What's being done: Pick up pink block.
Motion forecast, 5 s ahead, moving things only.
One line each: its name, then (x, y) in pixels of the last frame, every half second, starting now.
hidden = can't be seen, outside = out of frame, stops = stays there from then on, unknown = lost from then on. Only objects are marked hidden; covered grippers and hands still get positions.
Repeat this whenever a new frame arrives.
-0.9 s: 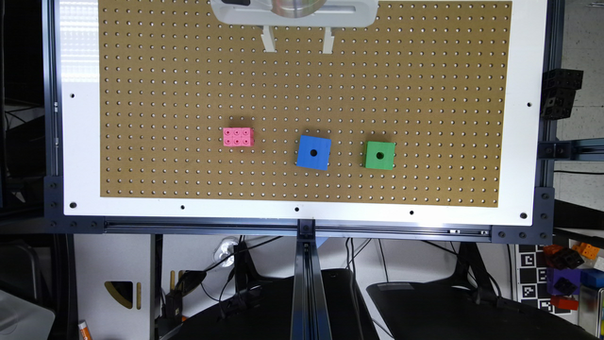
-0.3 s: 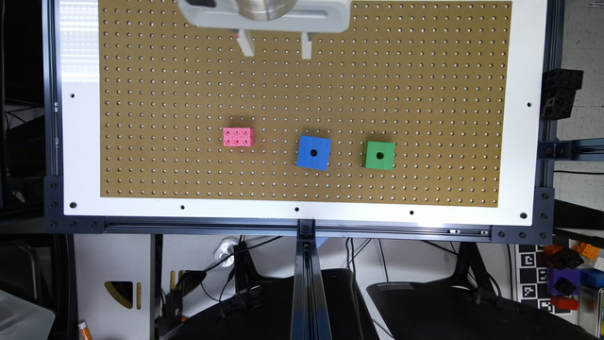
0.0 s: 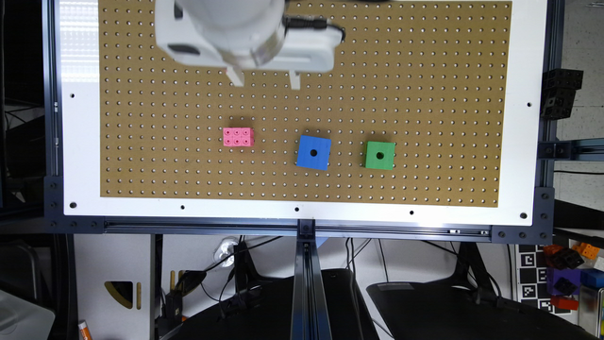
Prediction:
gripper: (266, 78) (253, 108) (238, 106) (232, 106) (223, 105) (220, 104) (229, 113) (232, 127) (235, 140) stops

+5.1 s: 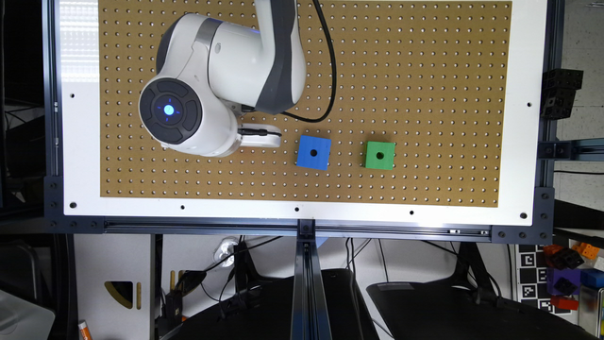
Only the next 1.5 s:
gripper: (240, 140) (240, 140) (235, 140) (224, 133)

